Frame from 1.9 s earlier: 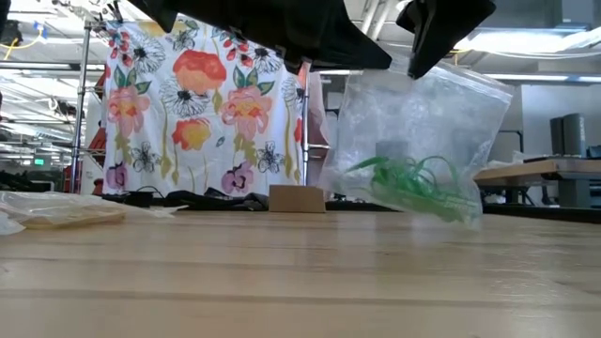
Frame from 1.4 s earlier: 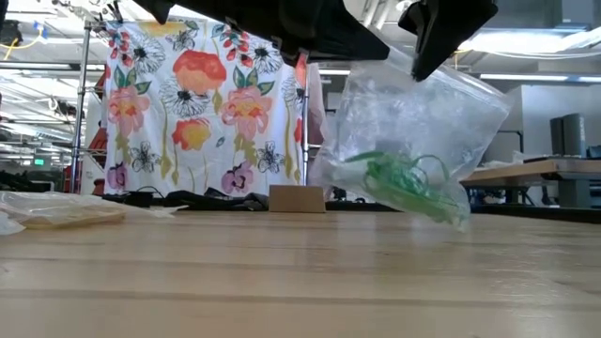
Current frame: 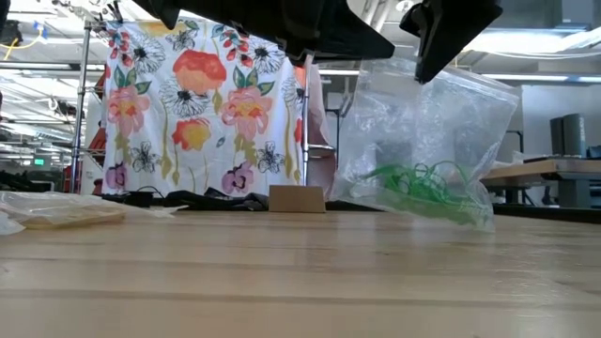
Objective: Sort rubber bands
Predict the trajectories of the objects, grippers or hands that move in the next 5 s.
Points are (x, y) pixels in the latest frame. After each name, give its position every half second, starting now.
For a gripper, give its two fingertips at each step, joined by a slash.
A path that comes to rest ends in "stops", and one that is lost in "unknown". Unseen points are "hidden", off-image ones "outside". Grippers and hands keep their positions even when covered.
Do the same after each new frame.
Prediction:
clear zip bag of green rubber bands: (425, 144) (421, 139) (411, 135) (395, 134) (378, 134) (362, 134) (371, 124) (397, 107) (392, 109) (386, 111) (384, 114)
robot's left gripper: (389, 53)/(390, 53) (387, 50)/(387, 50) (375, 49)/(375, 49) (342, 39)/(342, 39) (340, 38)/(340, 38) (328, 45)/(328, 45) (335, 37)/(335, 37) (352, 16)/(352, 16) (344, 24)/(344, 24) stops
robot's right gripper: (422, 81)/(420, 81) (428, 81)/(426, 82) (443, 87)/(440, 88) (462, 95)/(460, 95) (456, 87)/(450, 89) (542, 34)/(520, 43) (517, 141)/(501, 147) (453, 113)/(437, 121) (483, 177)/(463, 184) (464, 125)/(442, 133) (445, 143)/(442, 143)

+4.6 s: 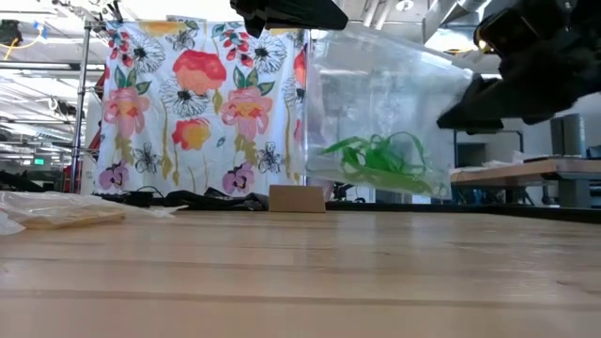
clear zip bag of green rubber bands: (385, 112) (384, 115) (383, 118) (382, 114) (382, 108) (382, 111) (380, 120) (379, 129) hidden hidden hidden
robot's left gripper: (344, 23)/(344, 23) (343, 25)/(343, 25) (342, 28)/(342, 28) (345, 23)/(345, 23) (339, 29)/(341, 28) outside (405, 42)/(421, 26) (388, 82)/(403, 70) (401, 71)/(402, 70) (348, 53)/(348, 53) outside
robot's right gripper: (453, 115)/(434, 123) (451, 164)/(448, 164) (474, 167)/(452, 170) (436, 110)/(421, 116) (426, 100)/(426, 100) (421, 109)/(421, 109) (423, 116)/(423, 116) (421, 117)/(421, 117) (425, 117)/(422, 118) (484, 73)/(457, 87) (499, 87)/(475, 96)

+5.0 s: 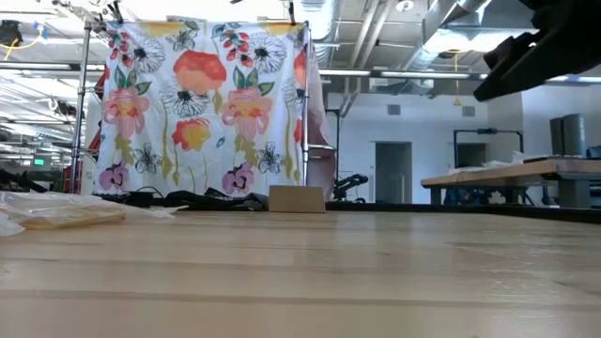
clear zip bag of black rubber bands: (6, 223) (6, 223) (9, 221) (27, 208) (39, 200) stops
robot's left gripper: outside outside outside outside outside outside outside (0, 90)/outside outside (293, 28)/(288, 13) (260, 14)/(255, 1)
robot's right gripper: (499, 87)/(475, 96) (468, 99)/(452, 106) (447, 112)/(438, 115) (447, 113)/(437, 116) (447, 112)/(438, 116) (450, 114)/(441, 119) (450, 114)/(441, 119) (450, 114)/(441, 119) (445, 77)/(434, 85) (491, 31)/(483, 43) (469, 4)/(464, 14)

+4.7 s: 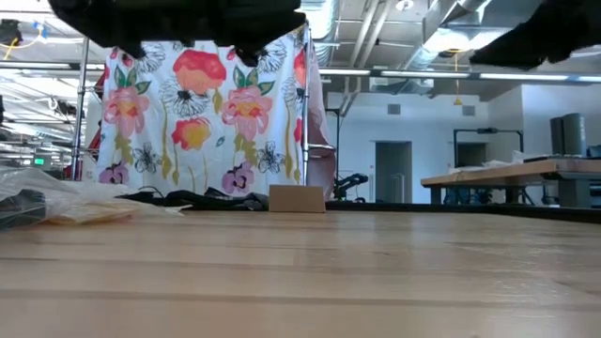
robot's left gripper: (303, 17)/(299, 2) (206, 7)/outside (163, 52)/(155, 39) (164, 79)/(157, 71) (164, 92)/(157, 85) stops
robot's right gripper: (474, 48)/(470, 54) (458, 22)/(451, 32) (481, 5)/(472, 19) (469, 86)/(463, 94) (469, 92)/(463, 100) (468, 103)/(462, 111) stops

